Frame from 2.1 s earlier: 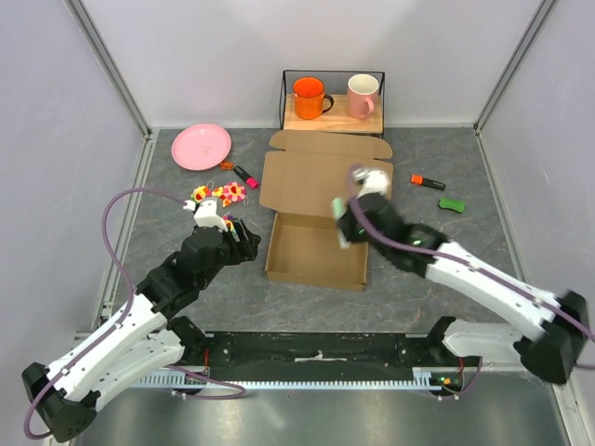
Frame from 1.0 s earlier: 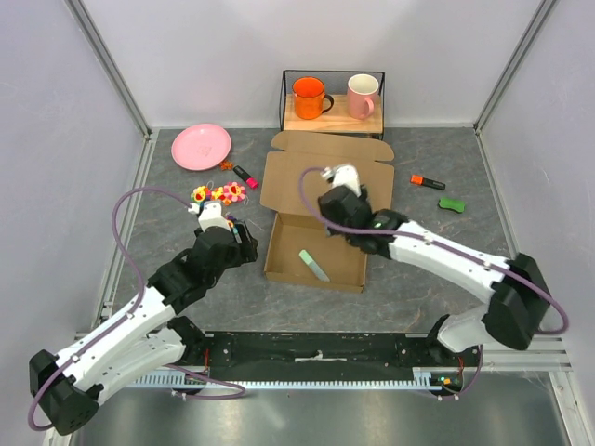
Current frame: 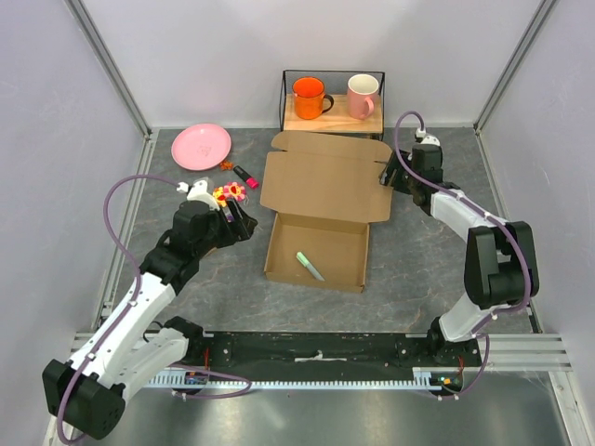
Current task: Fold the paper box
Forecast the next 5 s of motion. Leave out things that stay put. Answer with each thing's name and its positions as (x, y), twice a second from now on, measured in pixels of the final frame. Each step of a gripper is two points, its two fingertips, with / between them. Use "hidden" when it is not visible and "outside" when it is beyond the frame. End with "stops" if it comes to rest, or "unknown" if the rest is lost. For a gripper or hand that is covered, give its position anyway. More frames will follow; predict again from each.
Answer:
brown cardboard box: (324, 209) (322, 210) (323, 220) (323, 234) (322, 239) (321, 243) (321, 248) (330, 244) (313, 227) (309, 231) (308, 227)
light green highlighter: (311, 267) (311, 267) (324, 278) (326, 297) (325, 302) (324, 307) (322, 312) (335, 308) (304, 290) (307, 293) (304, 288)
robot's left gripper: (231, 227)/(254, 221) (228, 221)/(249, 213) (230, 210)/(251, 202) (234, 213)/(256, 206) (246, 201)/(267, 199) (251, 214)/(268, 214) (264, 216)/(264, 216) (278, 215)/(278, 215) (264, 186)/(264, 186) (257, 196)/(257, 196) (254, 193)/(254, 193)
robot's right gripper: (382, 176)/(402, 182) (377, 177)/(381, 178) (375, 181)/(375, 181) (376, 193)/(376, 193) (374, 202)/(374, 202) (373, 203)/(373, 203) (371, 205)/(371, 205) (380, 201)/(380, 201) (366, 195)/(366, 195) (361, 196)/(362, 196) (355, 178)/(381, 177)

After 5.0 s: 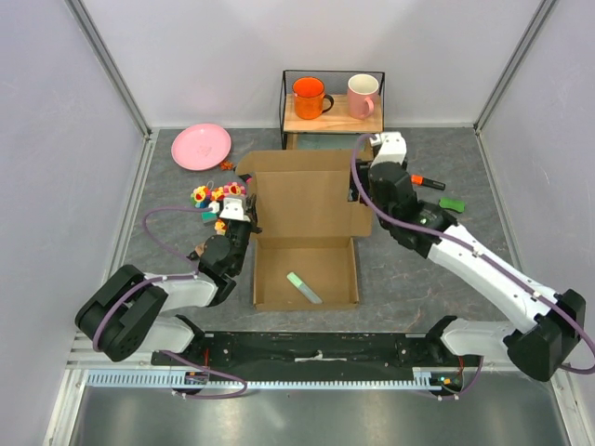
brown cardboard box: (308, 227) (308, 228) (308, 228) (309, 228) (313, 229) (317, 230) (317, 231) (316, 232) (317, 234) (321, 239) (313, 241)
light green highlighter: (304, 288) (305, 289) (305, 289) (309, 289) (315, 287) (321, 286) (320, 286) (319, 287) (320, 287) (323, 288) (311, 281)
robot's left gripper: (254, 193)/(254, 193) (256, 194)/(256, 194) (257, 194)/(257, 194) (257, 195)/(257, 195) (239, 179)/(257, 182) (231, 185)/(258, 192) (243, 220)/(266, 224) (251, 210)/(268, 212) (259, 217)/(260, 218) (271, 229)/(271, 229) (264, 218)/(264, 218)
robot's right gripper: (355, 178)/(381, 177) (357, 198)/(381, 193) (359, 209)/(377, 205) (362, 207)/(363, 207) (367, 211)/(367, 211) (372, 209)/(372, 209) (370, 212)/(370, 212) (368, 213)/(368, 213) (368, 213)/(368, 213) (371, 217)/(371, 217) (365, 218)/(365, 218)

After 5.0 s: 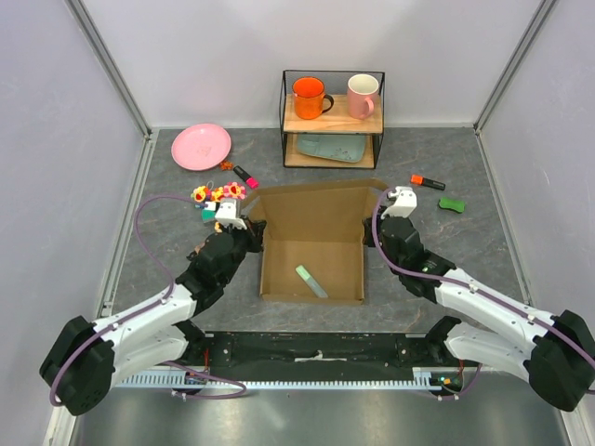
brown cardboard box: (313, 242) (311, 236) (311, 248) (308, 252) (307, 257) (307, 259) (308, 261) stops
light green highlighter: (311, 282) (306, 271) (309, 279) (306, 280) (305, 281) (304, 283) (305, 285) stops
robot's left gripper: (264, 219)/(264, 219) (264, 210)/(264, 210) (260, 224)/(260, 224) (258, 223)/(258, 223) (258, 223)/(258, 223) (256, 226)/(256, 226) (255, 228)/(255, 228) stops
robot's right gripper: (365, 219)/(365, 219) (362, 214)/(362, 214) (360, 220)/(360, 220) (357, 224)/(357, 224) (359, 232)/(359, 232) (357, 234)/(357, 234) (354, 234)/(354, 234) (355, 235)/(355, 235) (355, 237)/(355, 237) (355, 243)/(355, 243) (359, 255)/(362, 256)

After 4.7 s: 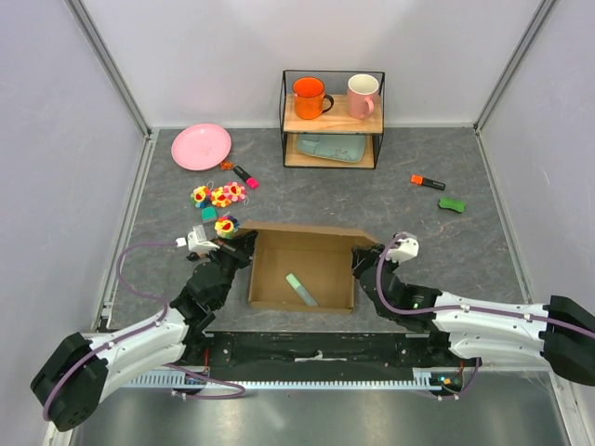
brown cardboard box: (304, 266) (306, 263) (308, 259) (309, 248) (309, 240) (309, 241) (309, 240) (308, 239) (306, 237) stops
light green highlighter: (301, 290) (303, 287) (305, 283) (305, 271) (305, 261) stops
robot's left gripper: (254, 231)/(254, 231) (255, 232)/(255, 232) (256, 226)/(256, 226) (261, 212)/(261, 212) (264, 214)/(264, 214) (262, 216)/(262, 216) (261, 216)/(261, 216) (258, 217)/(258, 217) stops
robot's right gripper: (355, 249)/(358, 250) (359, 255)/(361, 255) (355, 243)/(356, 243) (355, 229)/(355, 229) (356, 226)/(356, 226) (361, 222)/(379, 225) (361, 224)/(378, 224) (356, 227)/(356, 227) (344, 224)/(344, 224) (349, 222)/(371, 224) (352, 225)/(372, 225)

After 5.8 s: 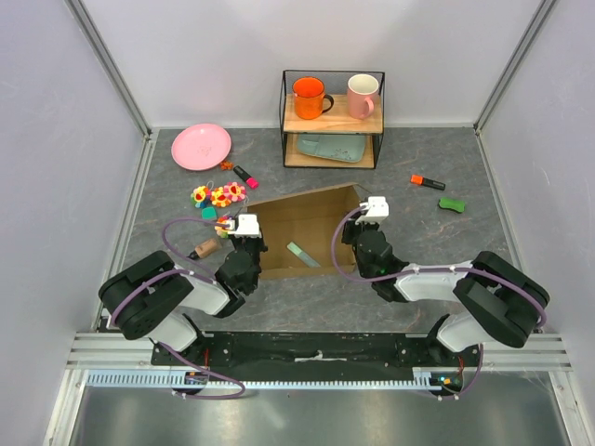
brown cardboard box: (303, 233) (303, 235) (304, 237) (303, 237) (301, 238) (302, 237) (305, 236) (309, 237) (306, 240) (299, 246) (298, 251)
robot's left gripper: (255, 216)/(255, 216) (255, 216)/(255, 216) (255, 218)/(255, 218) (250, 216)/(251, 216) (253, 224)/(255, 224) (238, 219)/(242, 219) (246, 225)/(264, 224) (248, 228)/(265, 225) (248, 236)/(264, 233) (246, 235)/(264, 231) (249, 246)/(266, 243)
robot's right gripper: (346, 212)/(347, 212) (344, 216)/(345, 216) (349, 230)/(368, 229) (367, 193)/(392, 191) (310, 207)/(333, 202) (311, 210)/(335, 205) (320, 227)/(345, 221) (346, 222)/(376, 222) (333, 234)/(359, 235) (326, 242)/(353, 242) (323, 251)/(349, 251)

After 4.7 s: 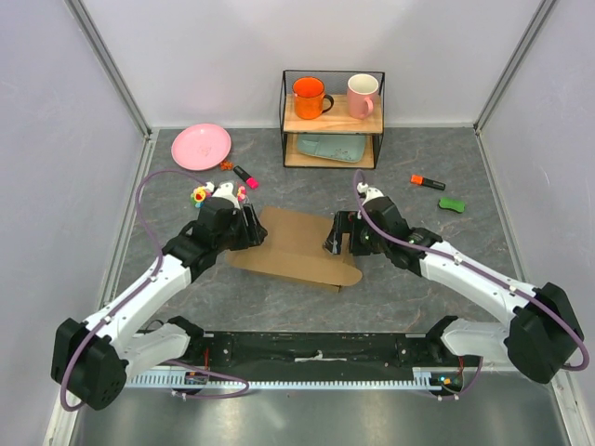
brown cardboard box: (297, 248) (299, 253) (301, 254) (310, 241) (312, 244) stops
robot's left gripper: (248, 235)/(265, 232) (249, 249)/(266, 246) (252, 249)/(268, 246) (260, 241)/(274, 237) (262, 240)/(275, 237) (261, 244)/(274, 241) (274, 225)/(278, 225) (271, 229)/(275, 228) (251, 240)/(267, 235) (267, 239)/(268, 238) (262, 240)/(266, 238)
robot's right gripper: (325, 246)/(351, 245) (323, 253)/(347, 254) (328, 248)/(339, 253) (333, 215)/(358, 219) (352, 231)/(357, 232) (350, 251)/(350, 251) (351, 250)/(351, 250) (352, 240)/(360, 241) (356, 230)/(379, 237) (350, 227)/(356, 229) (352, 234)/(365, 238)

